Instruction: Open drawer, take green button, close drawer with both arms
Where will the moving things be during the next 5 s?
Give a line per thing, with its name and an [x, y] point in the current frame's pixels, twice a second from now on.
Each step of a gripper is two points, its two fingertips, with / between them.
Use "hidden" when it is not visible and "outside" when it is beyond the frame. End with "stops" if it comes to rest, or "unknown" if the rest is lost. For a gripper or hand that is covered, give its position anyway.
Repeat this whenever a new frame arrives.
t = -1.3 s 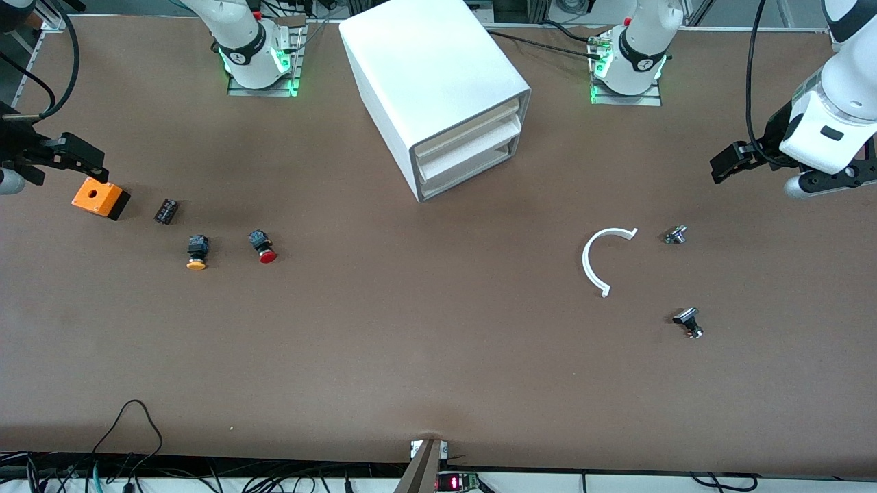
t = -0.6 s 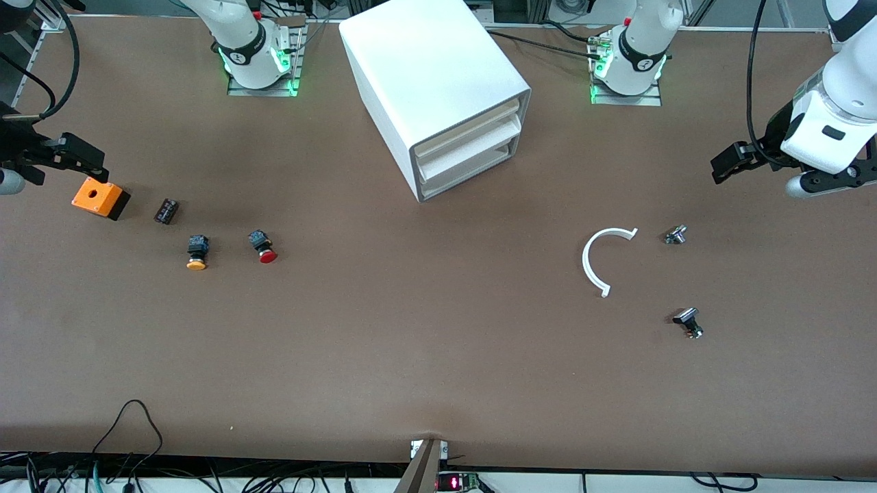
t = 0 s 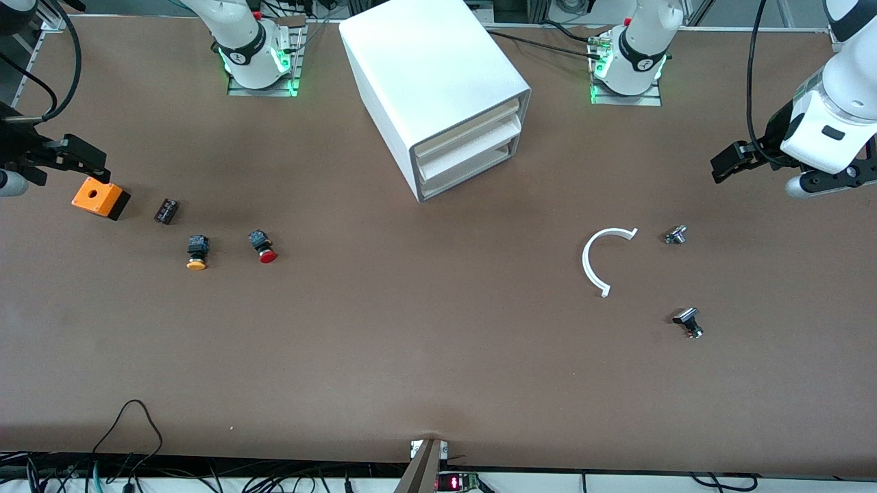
robot's left gripper: [717, 178]/[769, 166] [717, 178]/[769, 166] [713, 183]/[765, 172] [696, 188]/[747, 178] [674, 199]/[722, 193] [601, 196]/[636, 193] [542, 185]/[568, 188] [507, 168]/[525, 179] [481, 151]/[499, 162] [475, 143]/[486, 149] [479, 150]/[483, 152]
robot's right gripper: [47, 180]/[105, 179] [50, 183]/[108, 182] [52, 189]/[108, 188] [51, 188]/[107, 188] [64, 195]/[118, 194] [96, 214]/[146, 212] [92, 218]/[143, 216] [102, 228]/[152, 222] [125, 255]/[172, 236] [142, 269]/[183, 238] [166, 271]/[201, 237]

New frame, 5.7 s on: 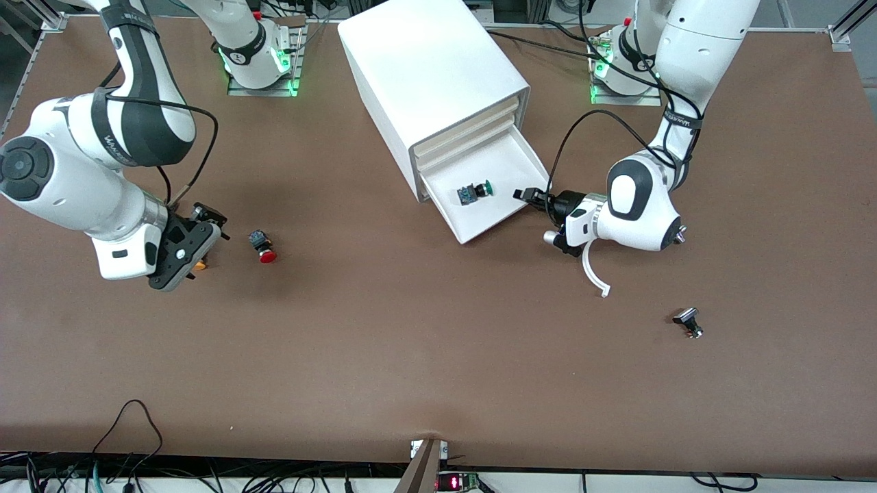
robot's left gripper: [514, 195]/[517, 197] [521, 214]/[537, 223] [579, 247]/[603, 260] [676, 211]/[711, 233] [748, 174]/[799, 191] [755, 181]/[810, 187] stops
robot's right gripper: [191, 274]/[223, 239] [240, 278]/[267, 239] [290, 268]/[311, 227] [376, 238]/[385, 196] [423, 216]/[424, 177] [449, 213]/[446, 176] [467, 213]/[461, 179] [468, 214]/[463, 182] [473, 216]/[468, 188] [472, 217]/[469, 199] [470, 219]/[469, 205]

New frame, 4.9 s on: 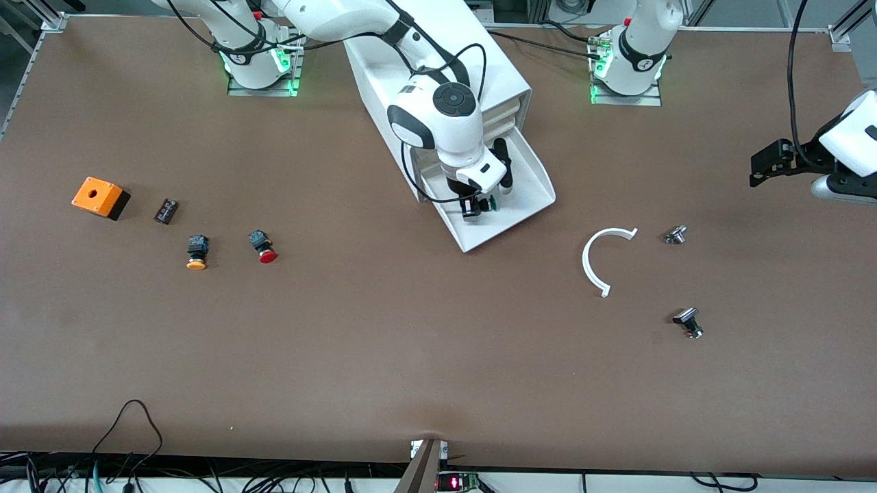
white drawer: [486, 189] [486, 189] [486, 189] [486, 189] [486, 189] [486, 189] [486, 189] [486, 189] [486, 188] [474, 171] [462, 154]
green push button: [478, 204] [460, 214] [443, 223] [425, 233] [352, 263] [301, 270] [293, 263] [302, 260] stops
robot's left gripper: [753, 182]/[810, 189] [753, 185]/[810, 192] [753, 193]/[811, 200] [746, 208]/[803, 215] [724, 234]/[776, 242] [638, 275]/[682, 279] [566, 288]/[603, 282] [537, 284]/[569, 272] [509, 255]/[541, 245] [491, 228]/[522, 215] [483, 201]/[514, 187]
robot's right gripper: [470, 219]/[468, 205] [475, 220]/[474, 205] [451, 219]/[454, 203] [400, 242]/[408, 225] [321, 267]/[338, 255] [281, 264]/[299, 259] [284, 259]/[300, 255] [291, 256]/[307, 252] [281, 262]/[317, 256] [263, 267]/[304, 265] [225, 264]/[269, 268]

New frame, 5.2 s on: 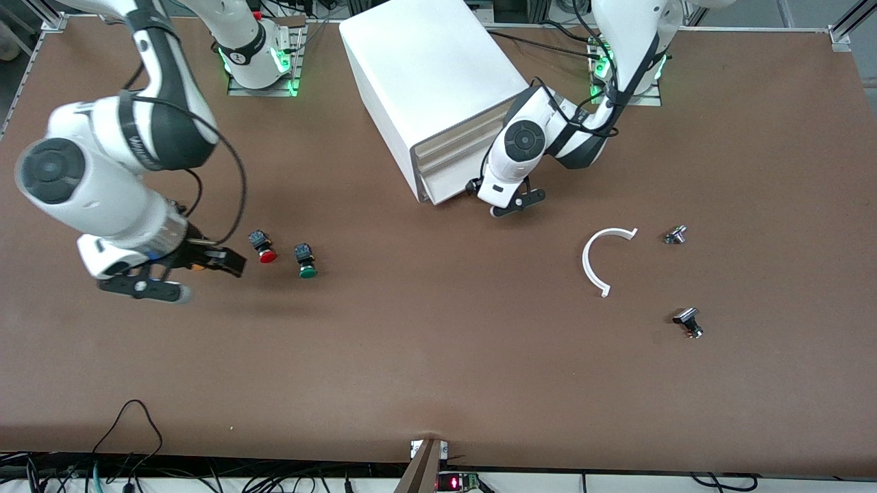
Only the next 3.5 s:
robot's left gripper: [477, 190]/[508, 178] [471, 179]/[503, 168] [473, 181]/[504, 170] [534, 236]/[566, 218] [666, 227]/[704, 212] [741, 187]/[789, 175] [731, 194]/[782, 183] [732, 194]/[783, 182]
robot's right gripper: [194, 265]/[239, 272] [129, 255]/[180, 262] [41, 214]/[103, 216] [40, 199]/[94, 201] [31, 183]/[87, 185] [23, 173]/[81, 176] [35, 162]/[91, 164] [38, 166]/[93, 169]

